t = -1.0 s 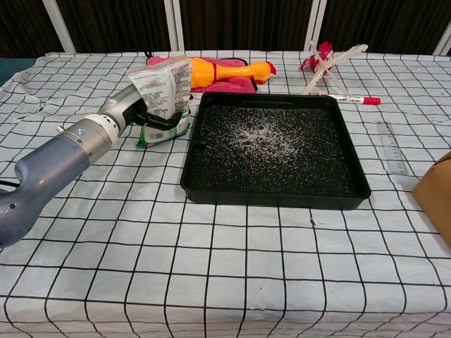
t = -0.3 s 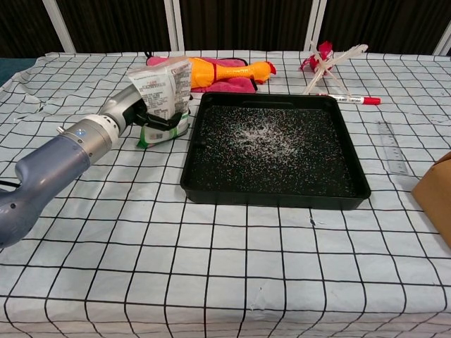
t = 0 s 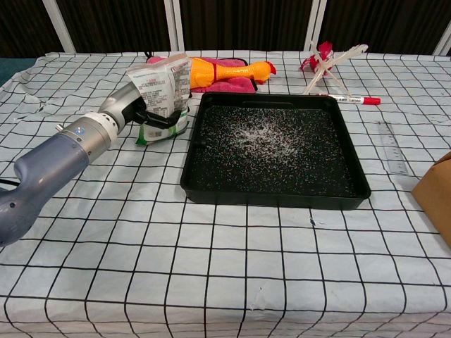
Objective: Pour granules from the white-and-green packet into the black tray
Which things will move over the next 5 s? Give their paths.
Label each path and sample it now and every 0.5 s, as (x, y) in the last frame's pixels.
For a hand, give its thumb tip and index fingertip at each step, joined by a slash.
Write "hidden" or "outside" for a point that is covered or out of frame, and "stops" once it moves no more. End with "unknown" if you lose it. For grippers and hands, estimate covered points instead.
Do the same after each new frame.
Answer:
white-and-green packet: (162, 99) (161, 67) (201, 39) (230, 40) (233, 49) (225, 48) (223, 53) (218, 64) (213, 66) (212, 66) (213, 58)
five-fingered robot hand: (179, 112)/(180, 92) (177, 84)/(178, 61) (208, 63)/(214, 44) (232, 63)/(238, 44) (232, 73)/(240, 54) (223, 70)/(232, 53) (218, 72)/(228, 57) (211, 81)/(224, 66) (205, 80)/(220, 68) (204, 79)/(219, 68) (208, 76)/(219, 61)

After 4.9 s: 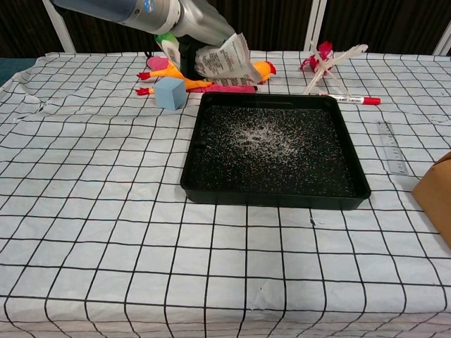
white-and-green packet: (211, 61) (222, 47) (194, 37) (154, 50) (153, 81) (157, 100) (166, 99) (169, 100) stops
five-fingered robot hand: (204, 77)/(216, 63) (225, 70)/(230, 51) (207, 53)/(208, 33) (174, 63)/(171, 42) (171, 94)/(171, 74) (174, 110)/(175, 92) (182, 108)/(182, 90) (189, 116)/(188, 90) (191, 121)/(189, 85) (181, 123)/(179, 75) (122, 104)/(137, 53)

